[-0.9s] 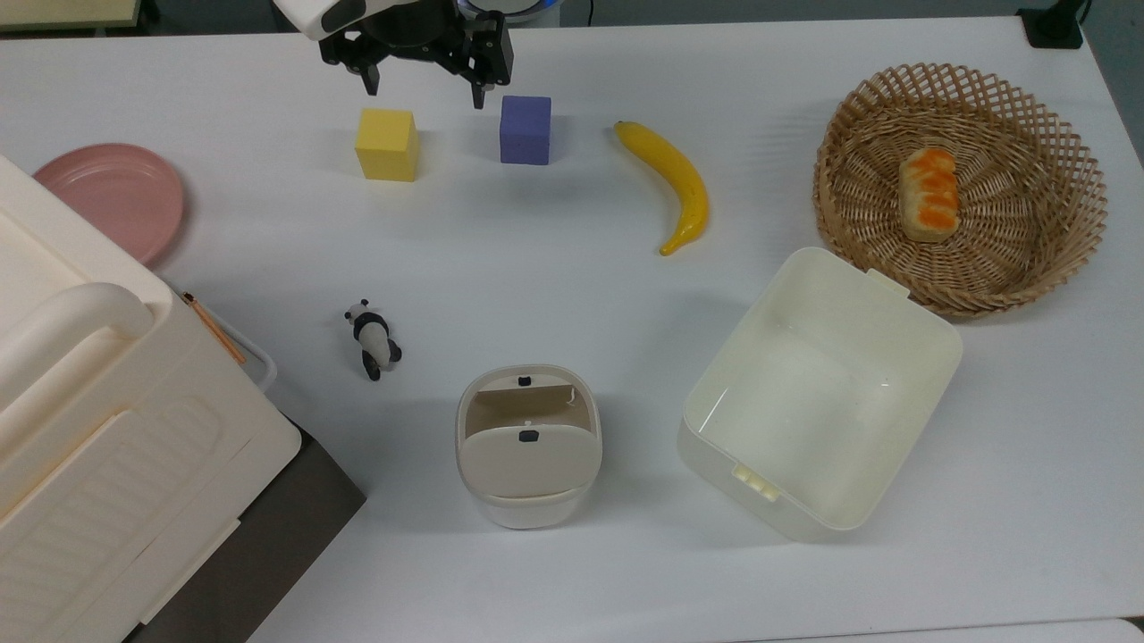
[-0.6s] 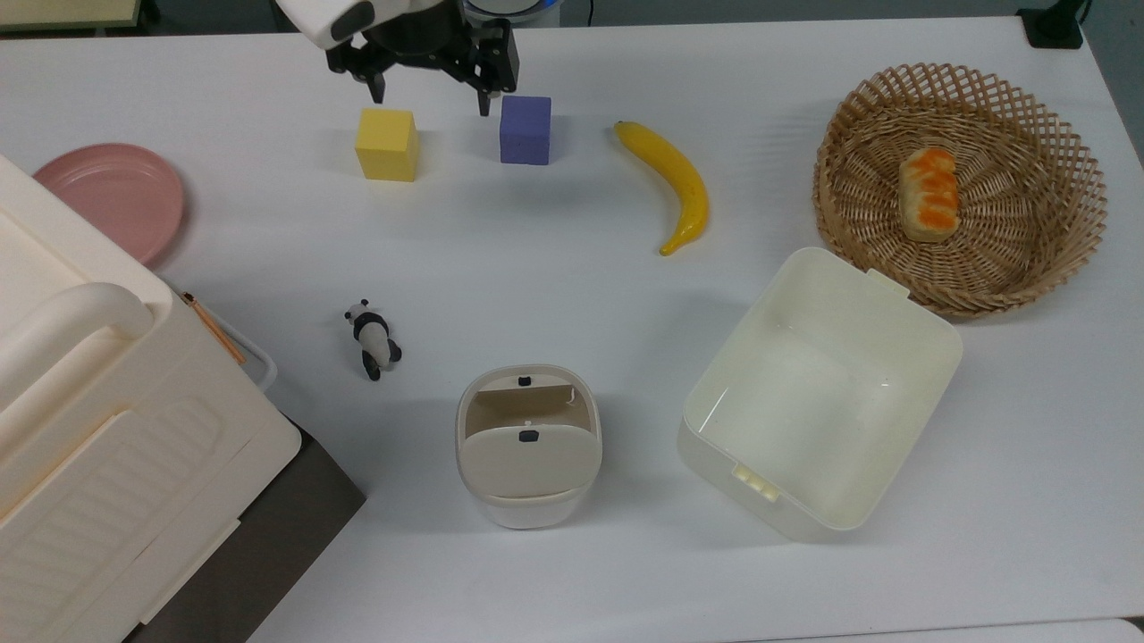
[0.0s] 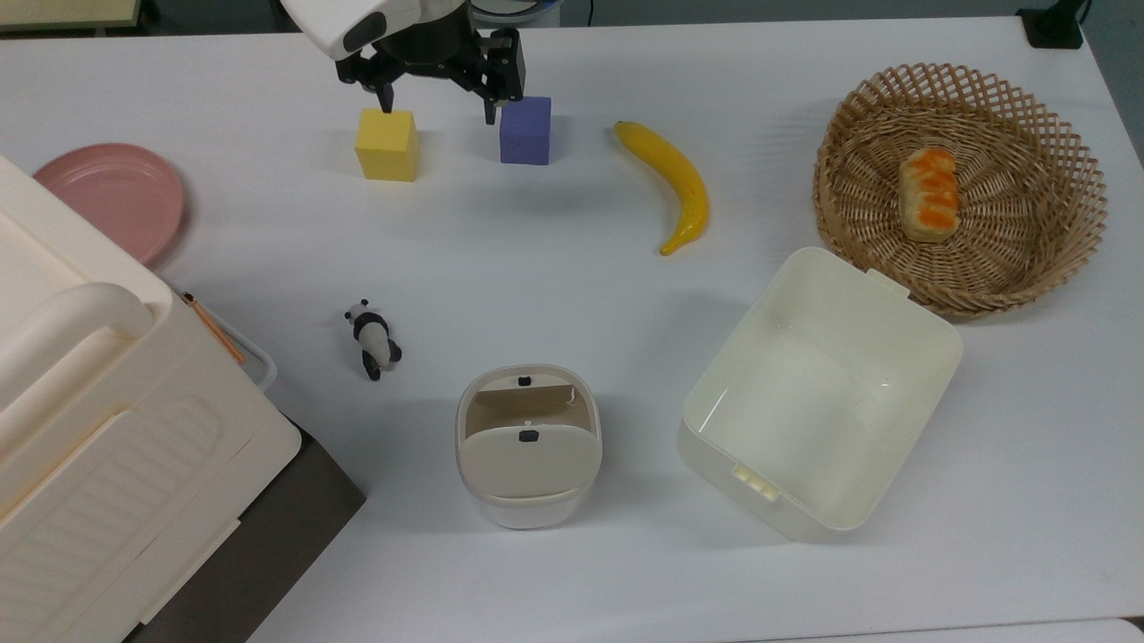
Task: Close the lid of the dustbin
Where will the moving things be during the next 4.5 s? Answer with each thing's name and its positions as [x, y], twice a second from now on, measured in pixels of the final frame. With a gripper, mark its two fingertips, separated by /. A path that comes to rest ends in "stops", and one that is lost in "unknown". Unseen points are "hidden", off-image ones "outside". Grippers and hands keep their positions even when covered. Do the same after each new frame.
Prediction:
white dustbin lid: [529, 461] [529, 461] [529, 461] [529, 461] [529, 461] [528, 451] [527, 433] stops
gripper: [394, 110]/[487, 120] [429, 182]/[470, 184] [496, 326]/[497, 326] [521, 419]/[522, 419] [525, 463]/[526, 463] [507, 433]/[508, 433] [519, 401]/[520, 401] [522, 402]/[523, 402] [504, 291]/[520, 291] [439, 90]/[532, 89]

